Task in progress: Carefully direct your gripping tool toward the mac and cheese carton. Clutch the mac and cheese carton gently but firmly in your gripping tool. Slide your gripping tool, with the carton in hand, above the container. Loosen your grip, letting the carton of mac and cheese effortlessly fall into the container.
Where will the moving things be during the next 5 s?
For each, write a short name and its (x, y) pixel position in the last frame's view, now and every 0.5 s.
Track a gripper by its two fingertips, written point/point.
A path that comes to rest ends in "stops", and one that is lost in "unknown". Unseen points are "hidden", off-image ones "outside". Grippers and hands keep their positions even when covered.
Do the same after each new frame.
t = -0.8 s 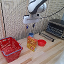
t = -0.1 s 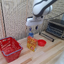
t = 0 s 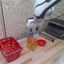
yellow and orange mac and cheese carton: (32, 44) (32, 44) (32, 44) (32, 44) (32, 43) (31, 36) (27, 31) (21, 27) (15, 22) (10, 30) (7, 40)
gripper: (37, 29)/(32, 31) (36, 35)/(31, 37) (35, 39)/(31, 41) (35, 41)/(31, 43) (34, 41)/(33, 42) (34, 34)/(33, 34) (29, 26)/(28, 26) (24, 19)/(22, 20) (17, 18)/(15, 18) (9, 27)/(7, 27) (7, 38)/(5, 39)

